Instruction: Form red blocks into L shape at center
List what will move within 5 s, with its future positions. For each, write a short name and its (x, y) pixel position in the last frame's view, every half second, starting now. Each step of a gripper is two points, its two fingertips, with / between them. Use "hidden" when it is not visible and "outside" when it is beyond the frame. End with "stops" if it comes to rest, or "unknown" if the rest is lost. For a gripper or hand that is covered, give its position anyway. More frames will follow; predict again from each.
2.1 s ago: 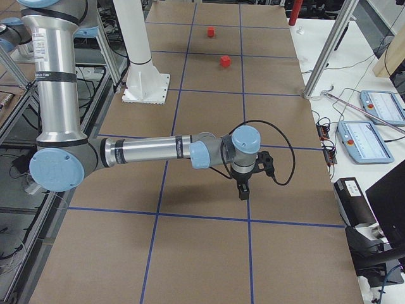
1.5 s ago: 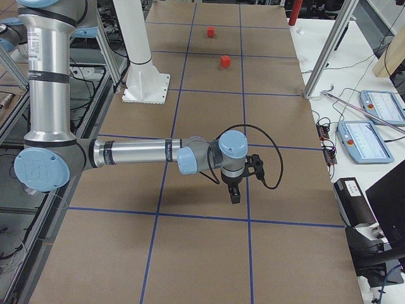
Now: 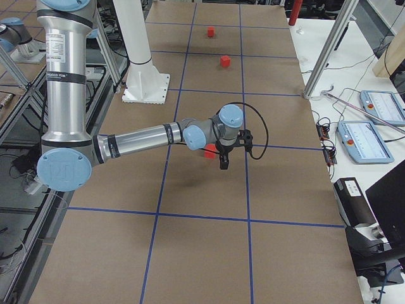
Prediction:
red block: (210, 151) (210, 151) (210, 151) (210, 151) (212, 135) (214, 111) (216, 100) (218, 93) (219, 88) stops
robot's right gripper: (219, 144)/(220, 162) (213, 134)/(212, 149) (212, 136)/(210, 151) (210, 142)/(208, 155) (209, 145)/(208, 153) (213, 111)/(212, 119) (215, 86)/(214, 93) (220, 82)/(219, 88) (218, 85)/(217, 90) stops

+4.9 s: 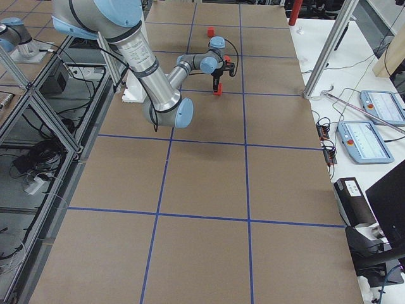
robot's left gripper: outside outside (220, 2)/(222, 4) (222, 20)/(225, 23) (218, 37)/(222, 42) (216, 46)/(221, 51) (217, 50)/(222, 55) (218, 55)/(223, 61) (220, 58)/(225, 64) stops
robot's right gripper: (216, 85)/(216, 91) (216, 84)/(215, 92) (216, 80)/(216, 90) (222, 81)/(221, 93) (226, 92)/(224, 104) (226, 94)/(223, 107) stops

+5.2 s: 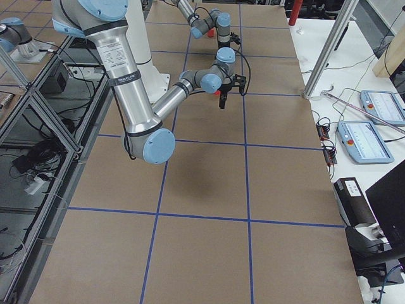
robot's left gripper: (221, 60)/(226, 66) (224, 62)/(226, 66) (233, 68)/(234, 72) (238, 78)/(239, 83) (233, 83)/(233, 88) (229, 85)/(229, 91) (228, 86)/(227, 92) (227, 87)/(226, 92) stops

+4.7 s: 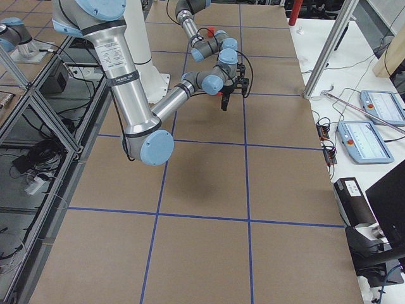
robot's left gripper: (225, 88)/(224, 94) (224, 88)/(224, 94) (224, 88)/(224, 94) (224, 89)/(224, 94) (224, 89)/(224, 94) (224, 88)/(224, 94) (224, 86)/(224, 94) (224, 74)/(224, 83) (217, 49)/(216, 56) (216, 28)/(214, 35) (216, 21)/(214, 26)

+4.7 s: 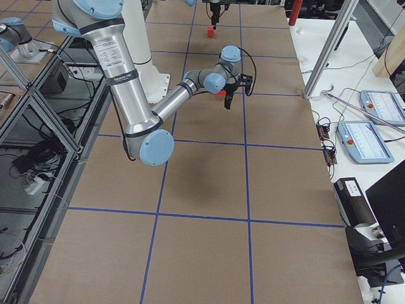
red block: (211, 32) (211, 32) (211, 32) (211, 32) (211, 32) (211, 32) (211, 32) (211, 32) (212, 33) (215, 39) (216, 46)
robot's left gripper: (217, 24)/(214, 30) (216, 21)/(214, 26) (216, 22)/(215, 28) (216, 23)/(215, 29) (213, 27)/(212, 32) (212, 28)/(211, 33) (211, 29)/(210, 34) (210, 31)/(209, 35) (211, 33)/(211, 36) (215, 39)/(218, 41) (214, 54)/(220, 56)

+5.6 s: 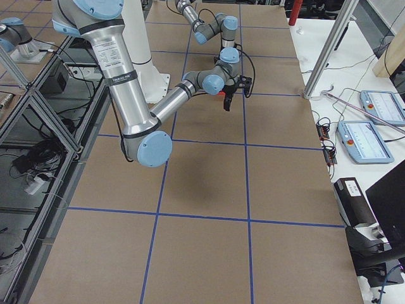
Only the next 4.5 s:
robot's left gripper: (218, 72)/(225, 74) (220, 77)/(228, 79) (222, 80)/(229, 82) (221, 82)/(228, 83) stops

